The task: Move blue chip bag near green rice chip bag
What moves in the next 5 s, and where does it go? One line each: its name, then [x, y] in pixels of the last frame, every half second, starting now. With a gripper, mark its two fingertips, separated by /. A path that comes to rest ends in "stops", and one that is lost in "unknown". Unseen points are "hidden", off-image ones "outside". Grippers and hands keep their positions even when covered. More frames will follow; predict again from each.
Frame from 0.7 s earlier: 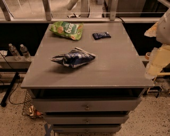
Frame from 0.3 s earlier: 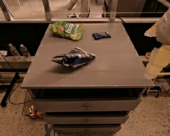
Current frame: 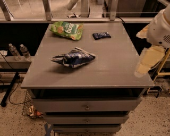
blue chip bag: [73, 58] [73, 58] [73, 58] [73, 58] [73, 57] [75, 49] [74, 40] [72, 30] [70, 20] [68, 26] [67, 27]
robot gripper with yellow fingers: [138, 75]/[137, 36] [111, 68]/[108, 36] [95, 66]/[92, 39] [85, 65]/[82, 43] [78, 62]/[77, 50] [80, 48]/[79, 42] [78, 38]/[78, 34] [76, 28]/[76, 25] [74, 19]/[74, 16] [71, 25]/[71, 21] [71, 26]/[71, 22]

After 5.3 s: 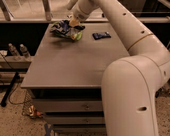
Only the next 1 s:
blue chip bag: [67, 28] [67, 33] [66, 38]
robot gripper with yellow fingers: [71, 27]/[70, 23] [74, 28]/[75, 16] [76, 29]/[79, 8]

